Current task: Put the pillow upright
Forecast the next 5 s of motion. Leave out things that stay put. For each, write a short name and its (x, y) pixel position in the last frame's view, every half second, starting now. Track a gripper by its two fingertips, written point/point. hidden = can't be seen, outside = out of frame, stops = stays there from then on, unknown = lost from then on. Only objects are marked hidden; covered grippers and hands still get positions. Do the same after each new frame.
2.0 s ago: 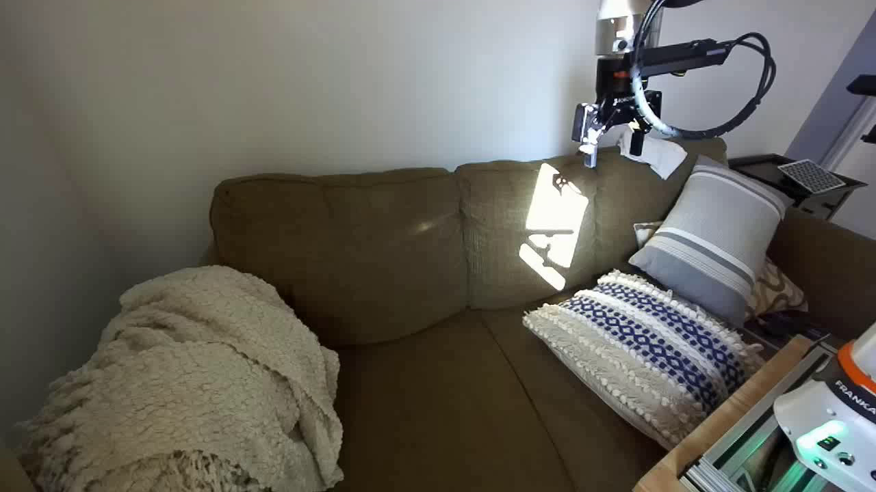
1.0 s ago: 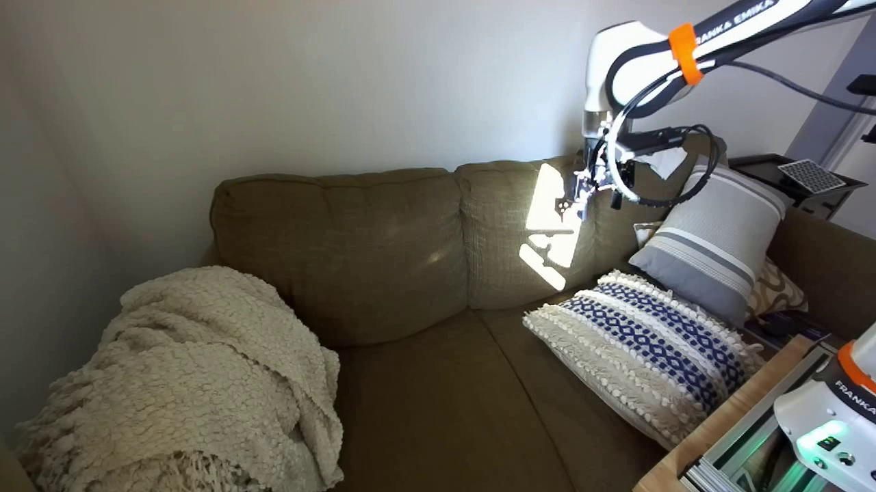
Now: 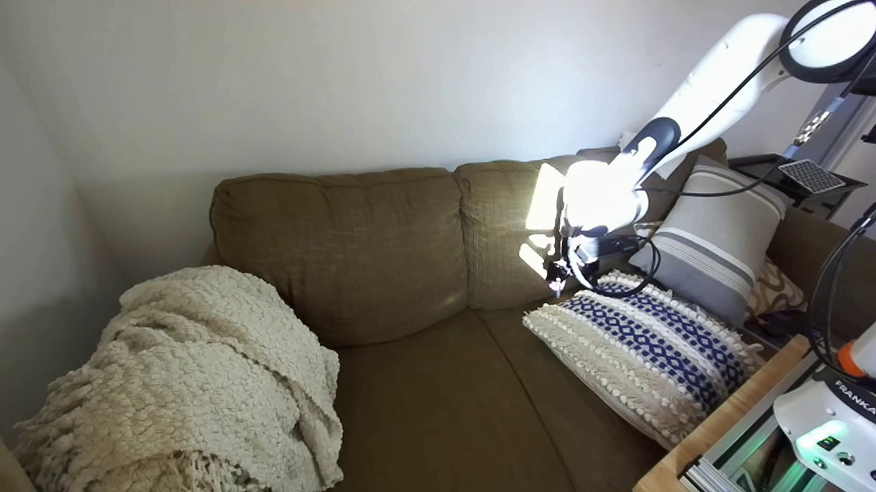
gripper: (582, 288)/(556, 295) (579, 287)/(554, 294) (591, 293)/(563, 297) (599, 296)/(570, 300) (594, 297)/(566, 305) (582, 298)/(554, 304) (582, 298)/(555, 304) (587, 304)/(559, 308) (585, 312)/(561, 313) (581, 313)/(572, 315) (580, 308)/(575, 309)

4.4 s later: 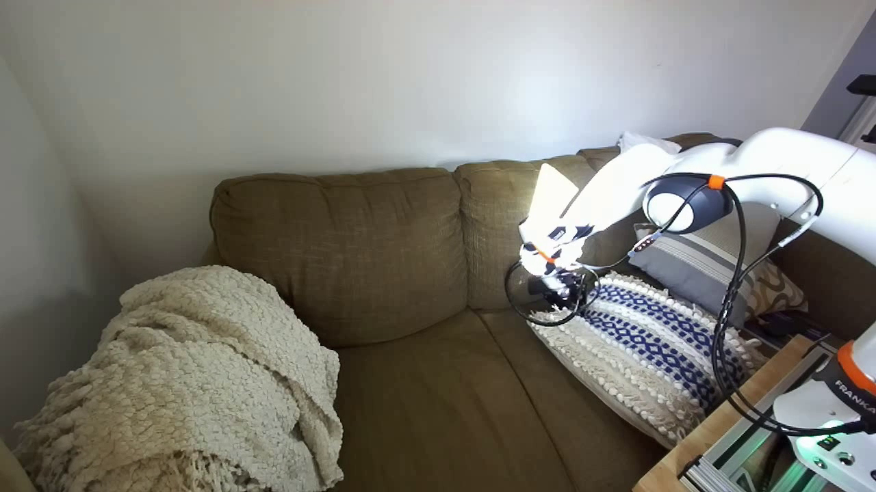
gripper: (582, 313)/(570, 315) (579, 310)/(574, 310) (584, 301)/(578, 301) (596, 286)/(591, 285) (609, 261)/(603, 259) (610, 259)/(604, 257) (605, 247)/(580, 240) (592, 267)/(560, 266) (591, 276)/(561, 280) (583, 292)/(555, 294) (578, 300)/(550, 300)

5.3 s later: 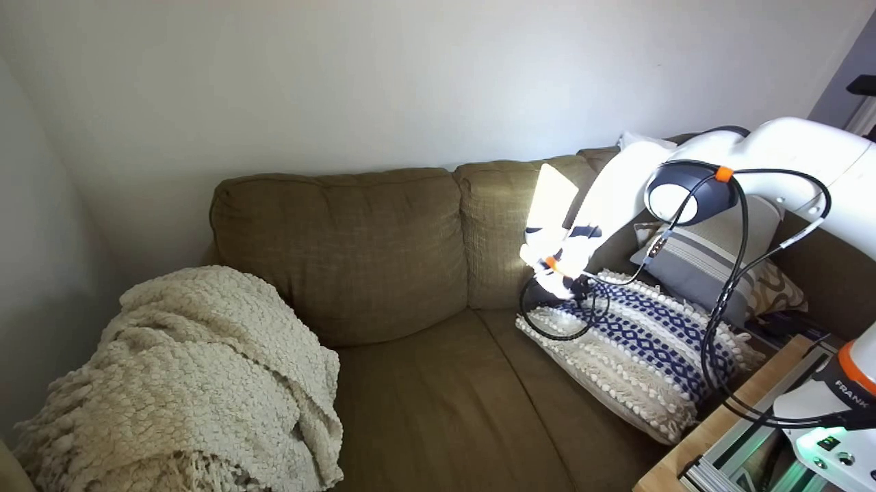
white and blue patterned pillow: (637, 353) (639, 353) (641, 352) (642, 352) (644, 350) (645, 343) (637, 330) (621, 312) (600, 295) (585, 270) (574, 258)
gripper: (577, 307)/(550, 309) (576, 313)/(561, 317) (575, 313)/(570, 315) (578, 304)/(573, 305) (588, 293)/(583, 293) (602, 279)/(597, 278) (605, 259)/(599, 258) (604, 236)/(599, 235) (593, 225)/(588, 224) (592, 204)/(586, 203) (580, 197)/(575, 197)

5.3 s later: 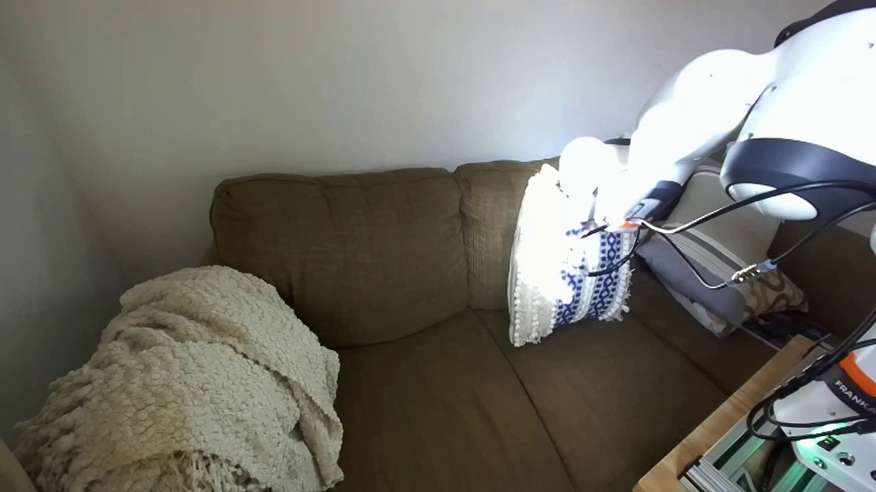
gripper: (580, 194)/(573, 195) (594, 186)/(568, 188) (630, 193)/(597, 194) (640, 195)/(606, 196) (659, 202)/(626, 206) (681, 225)/(648, 228) (683, 237)/(651, 236) (670, 238)/(639, 238) (675, 246)/(645, 248) (672, 247)/(658, 248) (678, 238)/(674, 239)

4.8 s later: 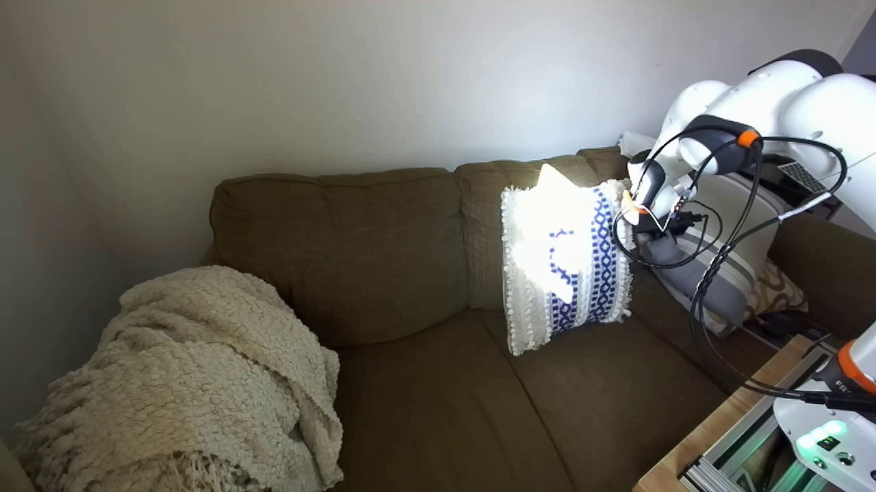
gray striped pillow: (713, 247) (712, 247) (709, 249) (704, 250) (696, 253) (678, 260) (659, 269) (648, 276) (638, 282) (627, 288) (609, 297)
gripper: (674, 242)/(668, 243) (689, 228)/(684, 229) (693, 219)/(688, 220) (683, 216)/(678, 217) (669, 218)/(665, 219) (644, 226)/(640, 226) (623, 233)/(619, 233) (615, 235)/(610, 234) (609, 239)/(604, 239) (592, 248)/(587, 248) (573, 249)/(569, 248)

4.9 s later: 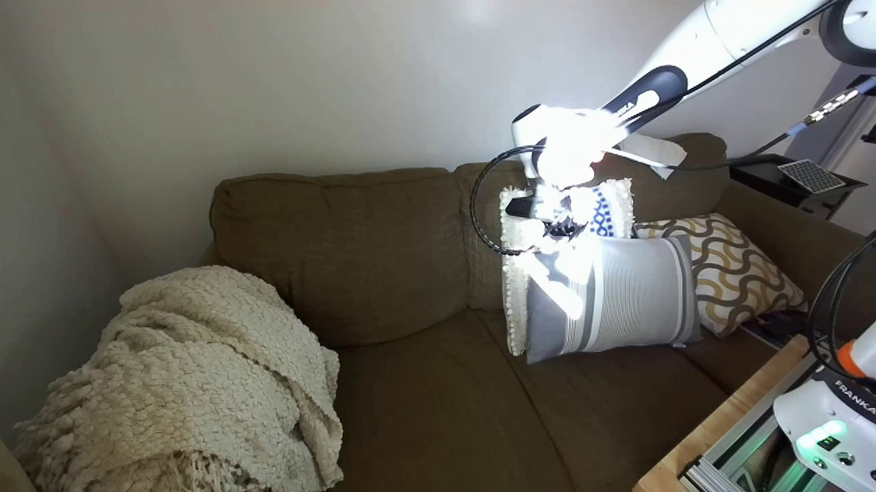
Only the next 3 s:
gripper: (575, 249)/(571, 248) (568, 246)/(558, 243) (584, 225)/(558, 219) (606, 203)/(573, 201) (610, 186)/(573, 186) (625, 174)/(586, 174) (633, 169)/(594, 169)

